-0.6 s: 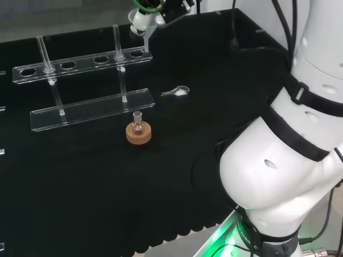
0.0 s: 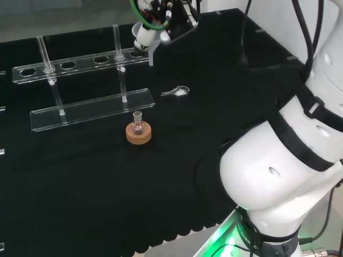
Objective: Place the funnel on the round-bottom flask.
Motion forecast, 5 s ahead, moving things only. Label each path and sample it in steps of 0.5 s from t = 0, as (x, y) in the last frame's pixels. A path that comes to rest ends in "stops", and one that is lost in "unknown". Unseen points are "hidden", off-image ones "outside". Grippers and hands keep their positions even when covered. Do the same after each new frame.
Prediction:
translucent plastic funnel: (148, 39) (143, 58) (138, 75) (135, 82) (133, 87) (131, 88) (132, 93) (133, 97) (133, 100) (134, 103) (134, 105)
robot's hand: (151, 36) (143, 60) (140, 74) (136, 81) (135, 85) (133, 85) (134, 90) (134, 93) (135, 97) (134, 101) (135, 103)

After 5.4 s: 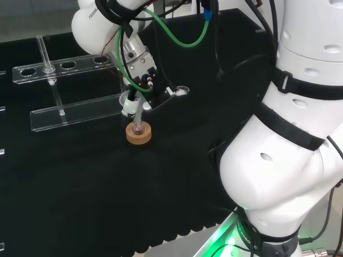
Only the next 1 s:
robot's hand: (134, 104) (134, 104) (124, 98)

